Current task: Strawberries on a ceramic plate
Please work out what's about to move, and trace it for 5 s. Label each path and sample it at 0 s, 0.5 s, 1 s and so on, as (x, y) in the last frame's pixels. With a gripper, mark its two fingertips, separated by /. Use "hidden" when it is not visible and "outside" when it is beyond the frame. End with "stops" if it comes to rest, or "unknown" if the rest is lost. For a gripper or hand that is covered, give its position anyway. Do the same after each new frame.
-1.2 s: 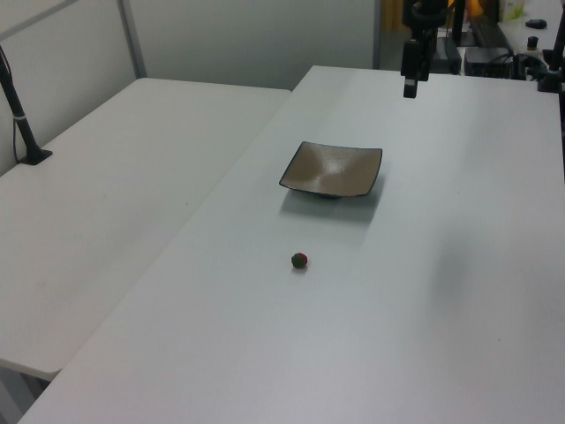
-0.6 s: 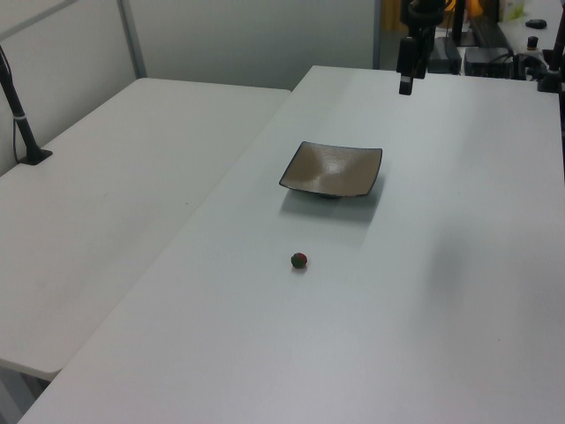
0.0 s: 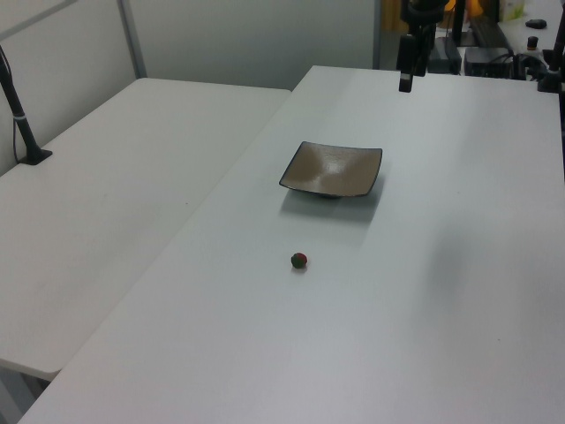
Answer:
small red strawberry: (299, 261) (299, 261) (299, 261) (299, 261) (299, 261) (299, 261) (299, 261) (299, 261) (299, 261) (299, 261) (295, 248)
gripper: (419, 77)/(405, 92) (419, 76)/(405, 91) (419, 74)/(405, 88) (407, 91)/(395, 107) (376, 123)/(365, 142) (344, 159)/(329, 178) (328, 203)/(313, 225) (311, 220)/(297, 242) (305, 237)/(292, 261) (302, 251)/(292, 272) (297, 257)/(292, 267)

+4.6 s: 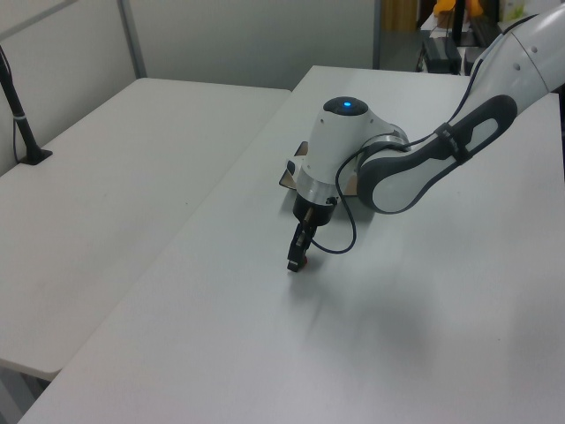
small red strawberry: (299, 261) (294, 243) (299, 208) (330, 141) (352, 107) (363, 103) (351, 131) (337, 159) (332, 169) (340, 175) (337, 177)
gripper: (300, 255)/(292, 270) (294, 254)/(289, 264) (298, 213)/(293, 222) (329, 140)/(322, 147) (354, 102)/(350, 108) (364, 101)/(362, 107) (349, 130)/(346, 137) (335, 161)/(332, 168) (331, 165)/(328, 175) (336, 140)/(329, 158) (391, 89)/(387, 103)

